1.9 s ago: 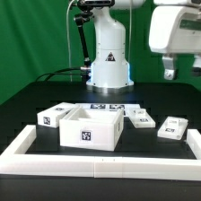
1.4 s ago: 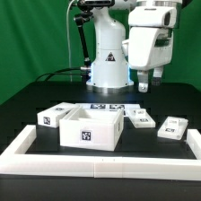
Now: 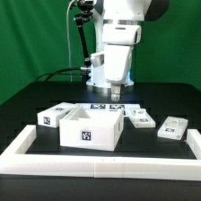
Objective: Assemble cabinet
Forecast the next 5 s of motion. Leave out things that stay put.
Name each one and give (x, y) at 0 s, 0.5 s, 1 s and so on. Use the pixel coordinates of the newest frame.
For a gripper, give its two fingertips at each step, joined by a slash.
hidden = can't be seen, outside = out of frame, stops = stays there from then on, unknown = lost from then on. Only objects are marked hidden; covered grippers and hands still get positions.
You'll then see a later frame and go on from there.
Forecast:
white cabinet body: (92, 128) (92, 128) (92, 128) (92, 128) (93, 127) (93, 127) (106, 133) (122, 138) (129, 139) (159, 145) (167, 144)
gripper: (117, 99)/(120, 91) (106, 107)/(111, 99) (108, 118)/(113, 108) (109, 122)/(114, 113) (110, 119)/(112, 116) (111, 118)/(111, 117) (116, 120)/(116, 120) (134, 127)/(134, 126) (141, 128)/(141, 128) (163, 133)/(163, 132) (176, 132)/(176, 131)

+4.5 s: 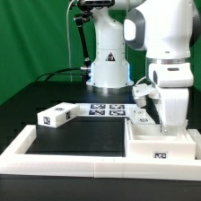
white cabinet body: (159, 145) (167, 144) (166, 144) (166, 144) (166, 144) (166, 144) (166, 144) (166, 144) (166, 144) (166, 144) (168, 145)
white cabinet door with handle: (173, 128) (173, 128) (173, 128) (173, 128) (173, 128) (173, 128) (172, 129) (172, 126) (172, 122) (172, 118) (171, 117)
gripper: (163, 133)/(163, 132) (176, 132)/(176, 131) (176, 134)/(175, 131) (172, 126)/(170, 116) (171, 113)/(176, 106) (169, 122)/(175, 114) (170, 129)/(175, 120) (172, 125)/(173, 124) (172, 124)/(172, 123) (169, 115)/(169, 114) (168, 114)/(167, 114)

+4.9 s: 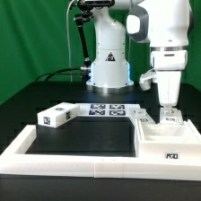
white cabinet door with handle: (171, 117) (172, 114) (171, 114) (169, 114) (172, 115) (173, 116) (173, 118) (175, 121) (176, 124) (179, 131) (180, 134)
gripper: (168, 115)/(168, 114) (169, 111)/(169, 110) (169, 111)/(168, 110) (166, 112)/(166, 111) (169, 112)/(169, 111) (169, 112)/(169, 111) (170, 115)/(169, 114) (170, 115)/(169, 114) (172, 120)/(171, 119) (174, 127)/(174, 126) (176, 131)/(175, 129)

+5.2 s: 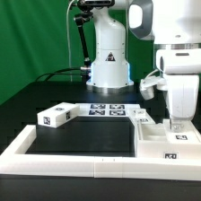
white cabinet door with handle: (180, 134) (178, 130) stops
gripper: (176, 131)/(175, 129) (177, 135)/(174, 126) (175, 120)/(170, 110) (163, 109)/(160, 102) (159, 112)/(152, 104) (155, 113)/(146, 104) (148, 115)/(140, 106) (142, 119)/(136, 110) (143, 121)/(138, 113) (141, 118)/(140, 116) (140, 117)/(140, 116)

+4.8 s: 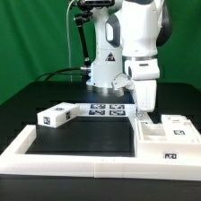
white cabinet door with handle: (142, 121) (141, 114) (140, 110) (142, 110) (143, 112) (145, 112) (148, 115) (147, 116) (147, 117) (148, 121) (149, 125)
gripper: (140, 117)/(140, 117) (140, 111)/(140, 110) (138, 106)/(138, 105) (141, 106)/(141, 106) (142, 107)/(142, 107) (144, 108)/(144, 107) (146, 110)/(146, 109) (146, 112)/(146, 111) (145, 113)/(145, 112) (146, 115)/(146, 114) (147, 120)/(147, 119)

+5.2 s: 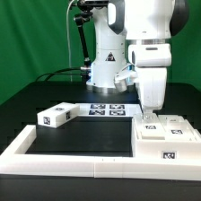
white cabinet door with handle: (150, 125) (151, 130) (151, 132) (152, 134) stops
gripper: (147, 120)/(147, 119) (148, 125)/(148, 124) (149, 129)/(149, 128) (148, 126)/(147, 121) (146, 117)/(144, 107) (142, 114)/(146, 104) (134, 114)/(154, 106) (133, 113)/(162, 107) (134, 113)/(168, 110) (140, 121)/(174, 118) (139, 128)/(173, 125)

